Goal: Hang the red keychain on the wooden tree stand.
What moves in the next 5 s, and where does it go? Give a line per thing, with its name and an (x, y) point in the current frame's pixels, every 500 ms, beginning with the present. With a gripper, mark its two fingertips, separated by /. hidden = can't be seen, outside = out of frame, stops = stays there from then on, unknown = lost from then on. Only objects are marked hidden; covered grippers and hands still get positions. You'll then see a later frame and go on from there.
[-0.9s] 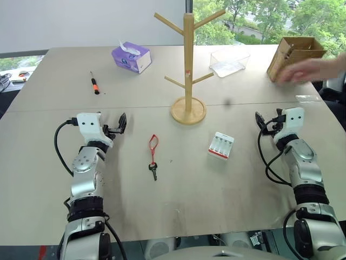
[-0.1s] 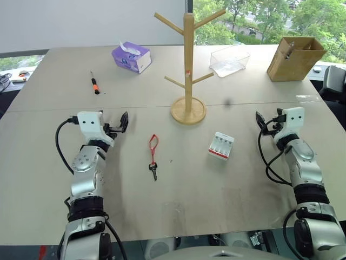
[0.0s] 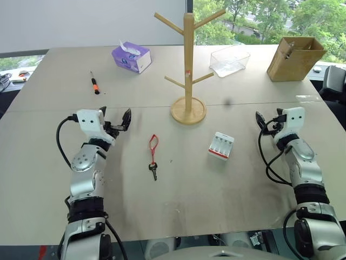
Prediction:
white battery charger with red stripe: (221, 146) (221, 146) (221, 146) (221, 146) (222, 140) (222, 121) (266, 95) (267, 97) (268, 97) stops
left gripper: (105, 106)/(130, 108) (149, 141)/(164, 162) (167, 160)/(178, 188) (174, 167)/(183, 198) (173, 164)/(183, 195) (172, 162)/(183, 192) (170, 158)/(183, 185) (168, 148)/(182, 173) (157, 149)/(175, 163) (147, 150)/(167, 154) (143, 150)/(161, 149)
right gripper: (256, 111)/(277, 108) (242, 130)/(254, 119) (230, 137)/(239, 122) (221, 142)/(230, 126) (221, 138)/(226, 129) (224, 117)/(229, 113) (269, 96)/(271, 93) (257, 89)/(274, 88) (251, 123)/(260, 111) (244, 157)/(247, 135) (239, 178)/(239, 149)

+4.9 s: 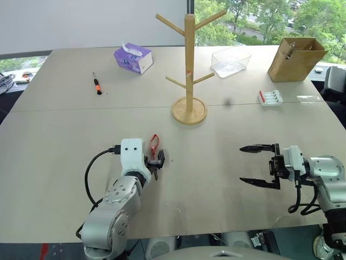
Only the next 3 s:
key with red loop keychain: (155, 157) (151, 152) (151, 135) (175, 101) (186, 89) (191, 90) (193, 90)
left gripper: (142, 151)/(162, 149) (145, 147)/(155, 146) (150, 133)/(153, 132) (174, 101)/(177, 102) (185, 89)/(187, 90) (183, 80)/(197, 87) (155, 89)/(179, 94)
right gripper: (240, 178)/(239, 149) (238, 177)/(239, 148) (237, 162)/(240, 134) (240, 123)/(247, 94) (242, 105)/(252, 75) (242, 103)/(254, 74) (243, 102)/(259, 83)

